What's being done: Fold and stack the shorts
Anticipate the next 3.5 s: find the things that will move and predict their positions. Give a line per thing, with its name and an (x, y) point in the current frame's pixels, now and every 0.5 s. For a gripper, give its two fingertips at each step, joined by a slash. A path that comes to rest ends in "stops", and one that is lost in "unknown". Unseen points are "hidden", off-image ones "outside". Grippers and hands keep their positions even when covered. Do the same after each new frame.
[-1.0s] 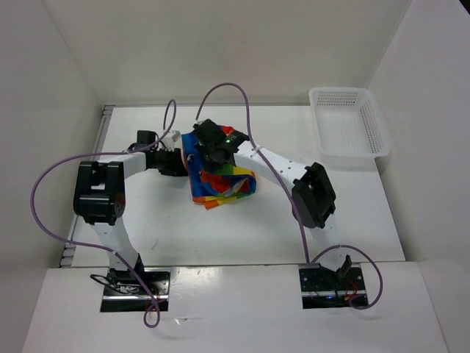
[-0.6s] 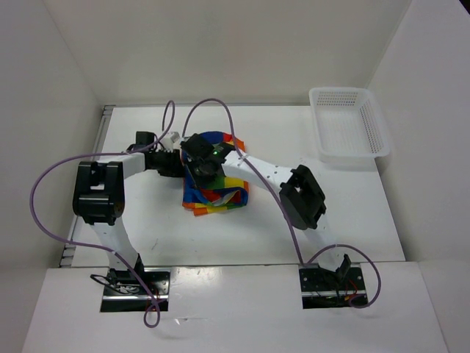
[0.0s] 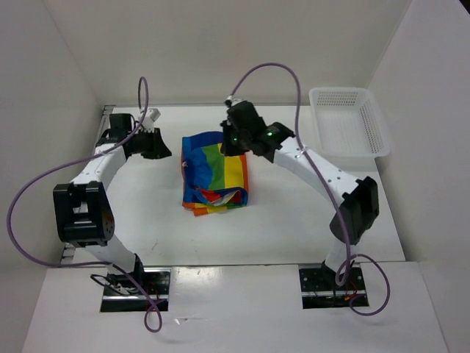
robot's left gripper: (170, 154)/(172, 154) (205, 172)/(206, 172) (197, 178)/(199, 178) (195, 157)/(196, 158) (195, 164)/(197, 165) (167, 119)/(183, 125) (161, 135)/(178, 140) (140, 135)/(160, 137)
robot's right gripper: (221, 151)/(222, 151) (235, 180)/(235, 180) (240, 192)/(240, 192) (231, 152)/(231, 152) (230, 148)/(236, 149) (240, 112)/(264, 116) (294, 122)/(319, 132) (308, 128)/(332, 140)

